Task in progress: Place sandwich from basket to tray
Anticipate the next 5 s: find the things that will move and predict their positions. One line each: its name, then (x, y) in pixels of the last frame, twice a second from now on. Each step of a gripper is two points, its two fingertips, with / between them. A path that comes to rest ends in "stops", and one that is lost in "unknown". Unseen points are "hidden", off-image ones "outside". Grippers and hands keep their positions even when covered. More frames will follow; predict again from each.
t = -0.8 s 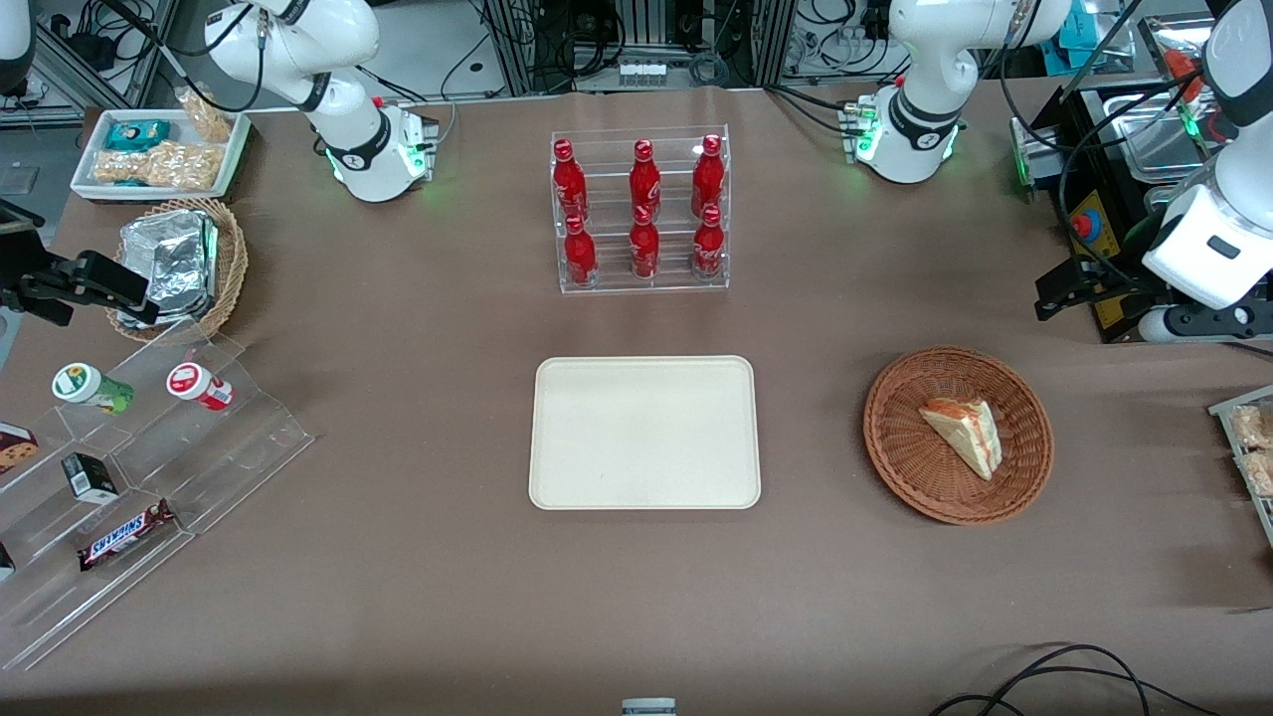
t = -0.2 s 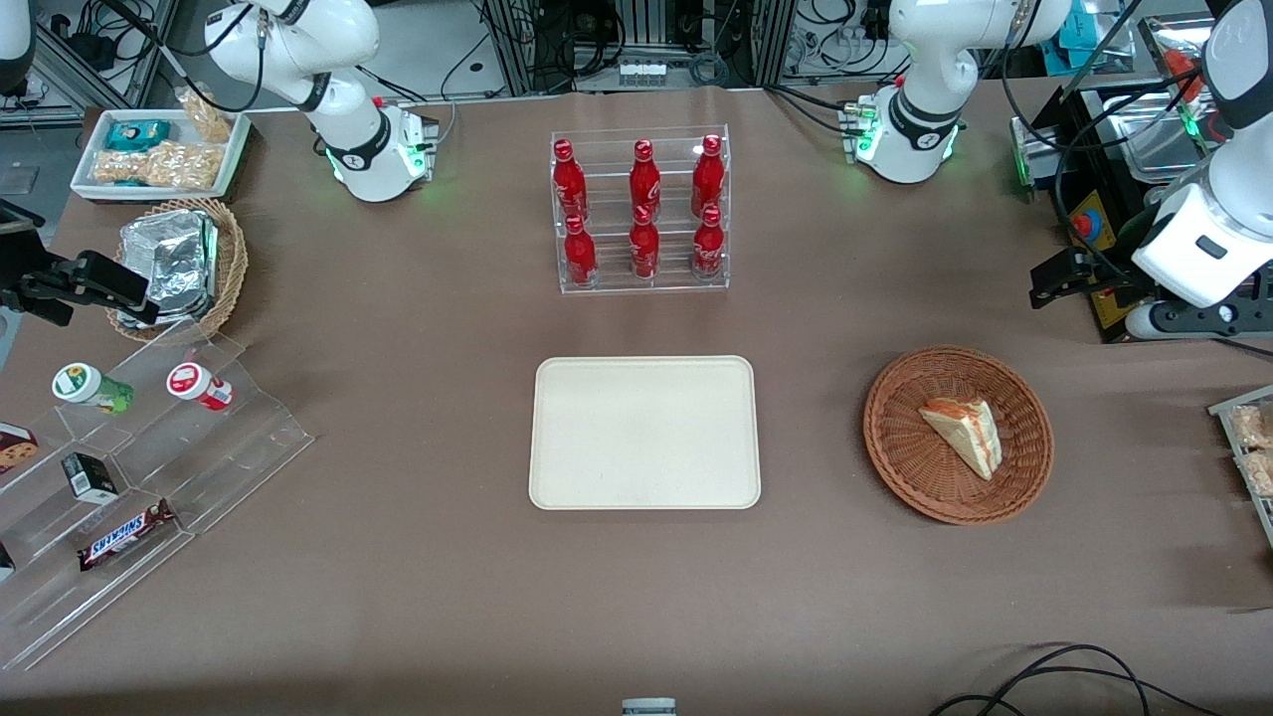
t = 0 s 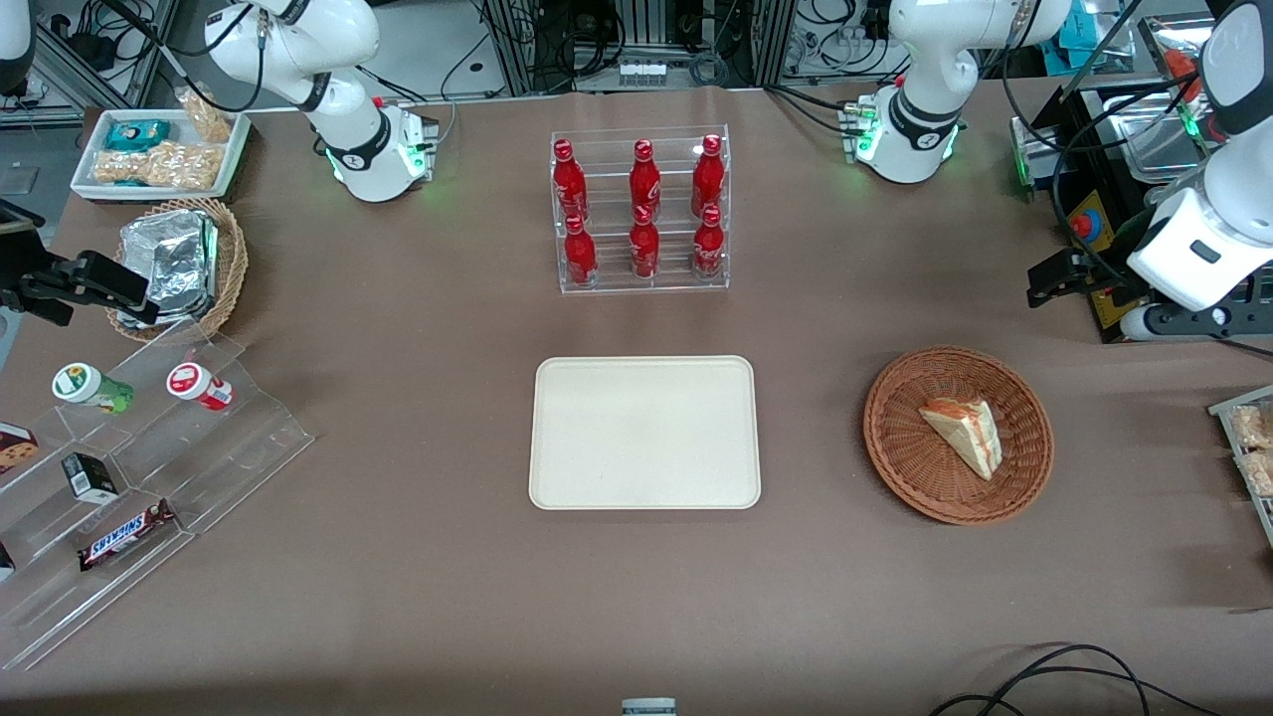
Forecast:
wedge sandwich: (965, 434) (965, 434) (965, 433) (965, 428) (965, 423) (894, 426) (786, 433) (709, 436) (674, 434) (644, 432) (644, 432)
gripper: (1033, 300)/(1110, 299) (991, 346)/(1058, 343) (963, 401)/(1016, 383) (962, 431)/(998, 395) (961, 429)/(979, 405) (950, 399)/(959, 390) (811, 409)/(819, 405) (677, 413)/(685, 412) (644, 409)/(653, 408) (624, 407)/(668, 402) (680, 356)/(745, 342)

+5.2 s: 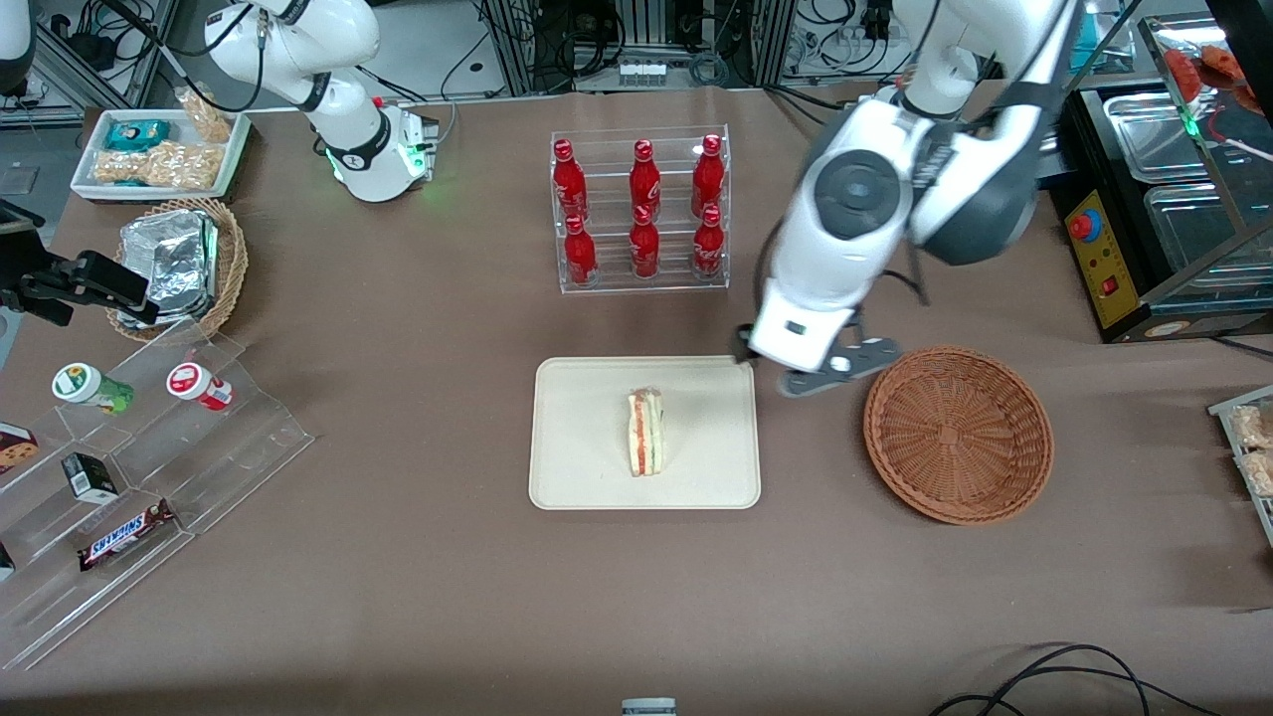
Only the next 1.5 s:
gripper: (754, 360)/(817, 338) (876, 353)/(938, 330) (967, 318)/(1033, 299) (1008, 320)/(1082, 310)

